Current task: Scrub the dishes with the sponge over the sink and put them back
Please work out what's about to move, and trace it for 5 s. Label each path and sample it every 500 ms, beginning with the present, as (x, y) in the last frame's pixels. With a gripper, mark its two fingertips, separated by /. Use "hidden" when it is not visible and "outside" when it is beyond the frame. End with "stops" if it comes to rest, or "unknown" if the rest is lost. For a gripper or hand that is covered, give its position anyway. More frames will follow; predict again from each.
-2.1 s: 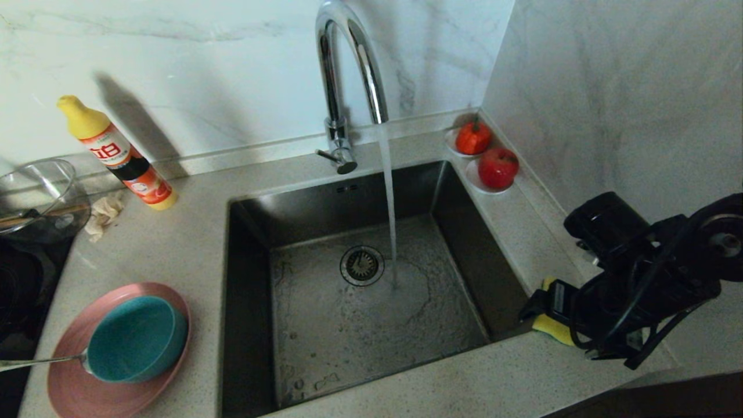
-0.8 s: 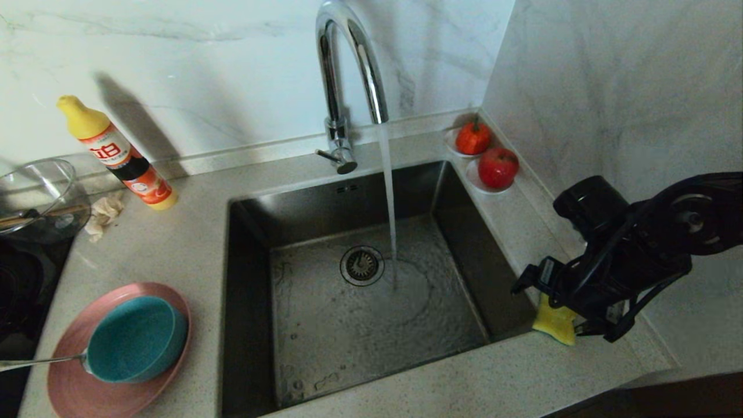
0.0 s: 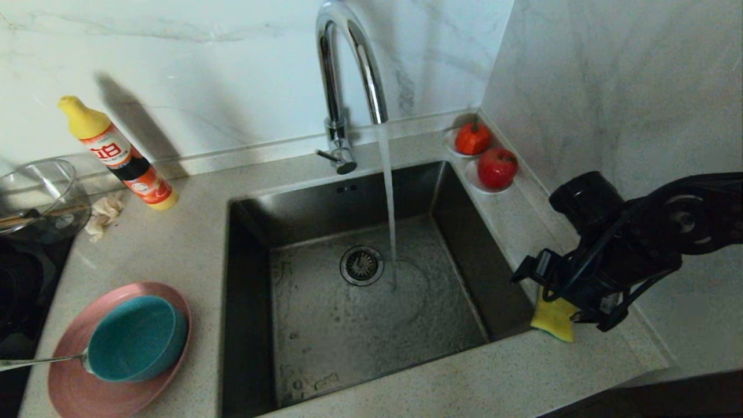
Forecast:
yellow and green sponge: (556, 312) (556, 312) (556, 312) (556, 312) (556, 312) (556, 312) (553, 309) (550, 303) (557, 294) (575, 284) (583, 297)
robot's right gripper: (519, 280)/(573, 318) (523, 277)/(578, 314) (527, 280)/(584, 316) (526, 286)/(585, 320) (523, 288)/(585, 320) (521, 284)/(582, 316) (525, 288)/(576, 314) (548, 300)/(549, 301) (555, 293)/(557, 294) (571, 271)/(573, 272) (579, 296)/(581, 295)

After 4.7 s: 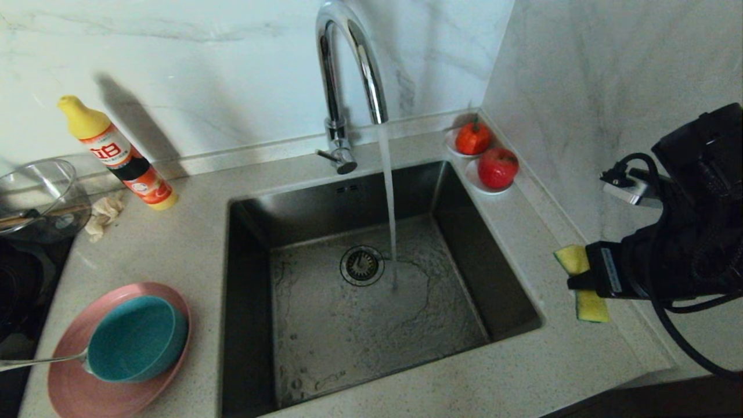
yellow and green sponge: (583, 284) (583, 309) (584, 330) (586, 346) (585, 351) (580, 347) (573, 342) stops
robot's right gripper: (575, 282)/(577, 282) (574, 305)/(575, 304) (571, 325)/(572, 324) (583, 352)/(584, 351) (584, 353)/(585, 352) (575, 349)/(577, 347) (554, 350)/(582, 324) (551, 349)/(589, 314) (572, 372)/(616, 330) (568, 380)/(616, 339) (562, 379)/(612, 341)

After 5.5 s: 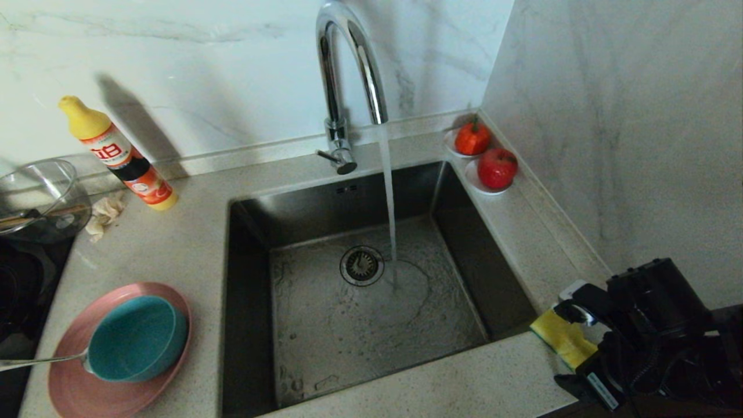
yellow and green sponge: (570, 340) (569, 340) (568, 340) (569, 338) (566, 324) (541, 315) (527, 318) (522, 326) (519, 331) stops
robot's right gripper: (560, 377)/(610, 341) (561, 377)/(611, 342) (579, 369)/(597, 356) (586, 362)/(587, 361) (585, 348)/(586, 347) (558, 337)/(559, 336) (543, 350)/(544, 348) (538, 354)/(540, 352) (542, 361)/(543, 359) (550, 363)/(551, 361) (548, 359)/(549, 358)

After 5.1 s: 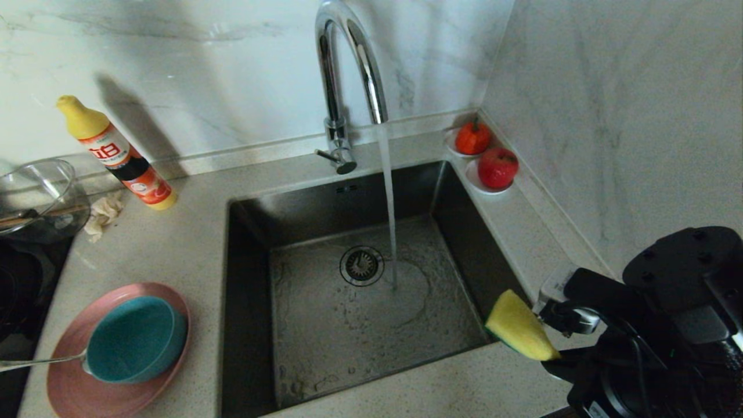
yellow and green sponge: (525, 332) (515, 330) (505, 329) (496, 326) (490, 325) stops
robot's left gripper: outside outside outside outside outside outside/(10, 294) outside/(12, 287) outside/(13, 286) (3, 360)/(18, 285) (6, 353)/(17, 279) outside
robot's right gripper: (546, 359)/(548, 357) (532, 353)/(533, 351) (526, 355)/(527, 354) (517, 350)/(518, 349) stops

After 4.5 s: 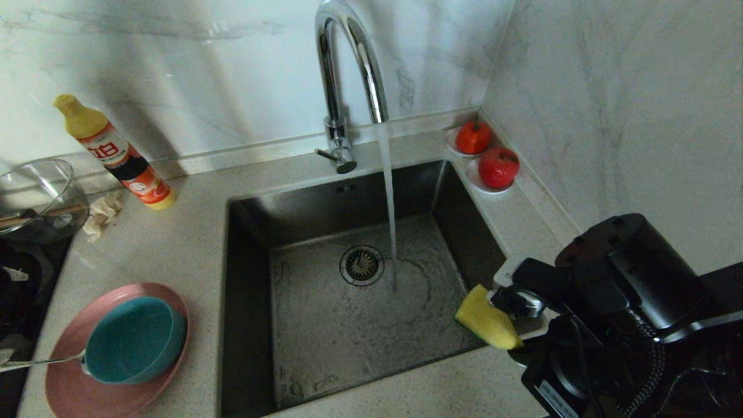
metal spoon: (58, 361) (58, 361) (58, 361) (58, 361) (59, 360) (62, 357) (67, 351) (71, 345) (64, 343) (57, 340) (58, 339)
robot's left gripper: (6, 355)/(18, 281) outside outside/(17, 300) (15, 386)/(33, 310) (21, 381)/(39, 308) (28, 360)/(43, 290) (33, 357)/(48, 289) (33, 332)/(41, 297) (36, 314)/(37, 313) (37, 315)/(37, 315) (37, 336)/(43, 310)

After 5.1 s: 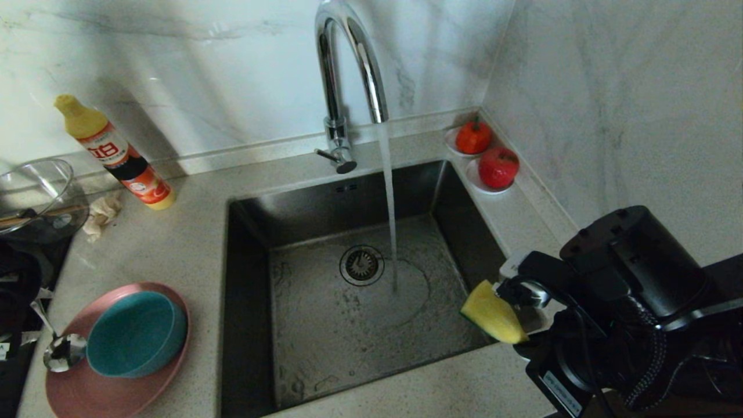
metal spoon: (58, 339) (59, 337) (60, 334) (62, 334) (70, 325) (73, 319) (74, 316) stops
robot's left gripper: (36, 336)/(44, 301) (36, 332)/(48, 278) (45, 321)/(57, 262) (54, 329)/(65, 268) (71, 317)/(79, 257) (76, 311)/(85, 253) (58, 306)/(69, 249) (58, 316)/(72, 261) (58, 297)/(63, 272) (71, 291)/(71, 290) (61, 282)/(61, 281)

